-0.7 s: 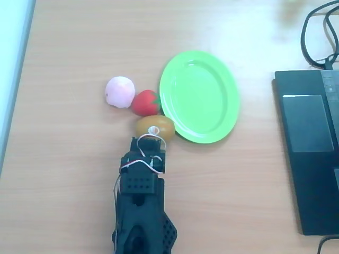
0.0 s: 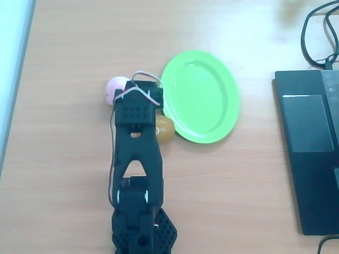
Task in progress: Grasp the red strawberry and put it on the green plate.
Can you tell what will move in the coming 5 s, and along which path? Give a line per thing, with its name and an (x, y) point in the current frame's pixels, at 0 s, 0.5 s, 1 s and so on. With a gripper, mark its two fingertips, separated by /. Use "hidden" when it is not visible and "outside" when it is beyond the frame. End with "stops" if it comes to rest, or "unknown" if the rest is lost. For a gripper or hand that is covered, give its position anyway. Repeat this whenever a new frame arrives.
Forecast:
red strawberry: hidden hidden hidden hidden hidden (148, 65) (192, 75) (220, 84) (211, 88) (210, 90) (210, 91)
gripper: (148, 109)/(149, 106) (154, 102)/(157, 70) (152, 111)/(153, 83) (147, 114)/(147, 89) (148, 113)/(148, 102) (146, 79)/(147, 67) (205, 72)/(213, 63) (217, 89)/(223, 80) (205, 97)/(210, 86) (198, 103)/(205, 86) (179, 72)/(185, 52)

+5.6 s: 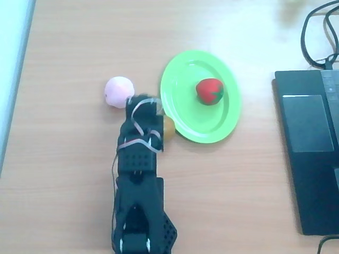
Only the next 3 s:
gripper: (146, 106)/(146, 106) (145, 128)/(145, 128) (143, 147)/(143, 147) (143, 163)/(143, 163) (146, 163)/(146, 162) stops

